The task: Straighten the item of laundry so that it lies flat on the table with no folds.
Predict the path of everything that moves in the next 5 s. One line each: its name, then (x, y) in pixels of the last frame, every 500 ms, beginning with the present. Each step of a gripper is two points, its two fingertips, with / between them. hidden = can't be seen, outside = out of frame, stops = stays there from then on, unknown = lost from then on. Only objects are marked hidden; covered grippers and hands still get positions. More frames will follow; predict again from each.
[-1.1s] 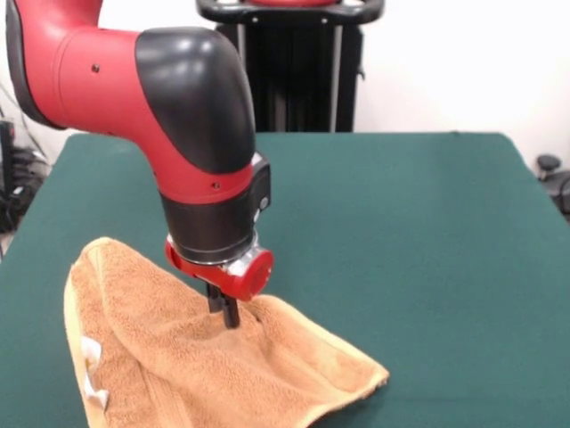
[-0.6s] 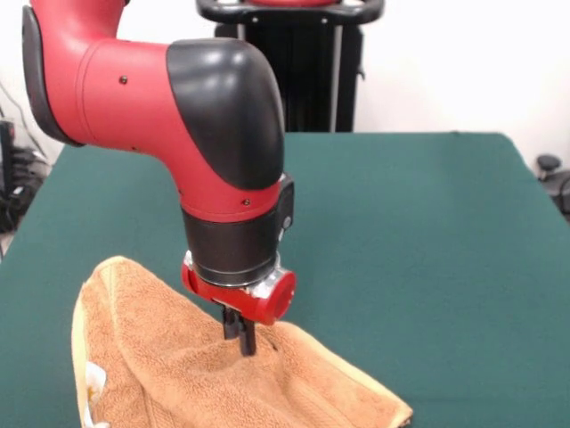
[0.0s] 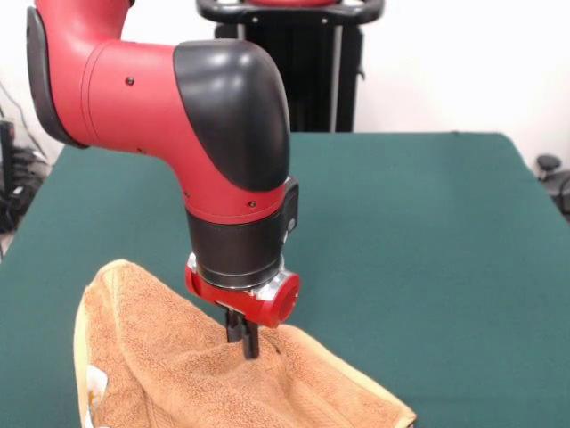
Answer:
gripper: (243, 356)/(242, 356) (243, 356)/(242, 356) (263, 363)/(236, 350) (272, 361)/(239, 346) (290, 333)/(257, 319) (292, 305)/(260, 292) (291, 333)/(259, 320) (291, 348)/(258, 334) (290, 354)/(267, 345) (285, 354)/(285, 354) (285, 354)/(285, 354)

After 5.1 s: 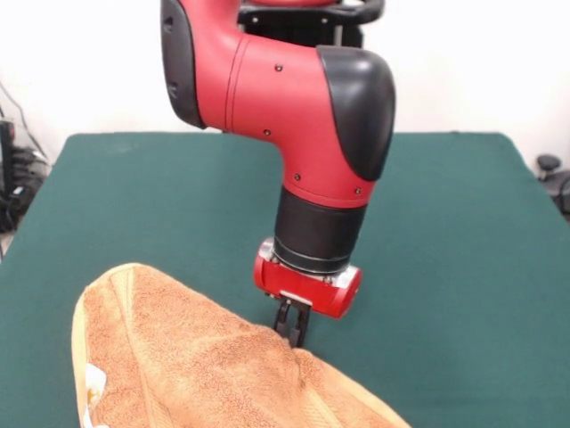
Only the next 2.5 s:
orange towel: (213, 377) (212, 370) (211, 355) (209, 339) (210, 332) (215, 330)
gripper: (285, 354)/(285, 354) (278, 345)/(278, 345) (263, 309)/(263, 309) (256, 260)/(256, 260) (270, 249)/(270, 249) (281, 245)/(281, 245)

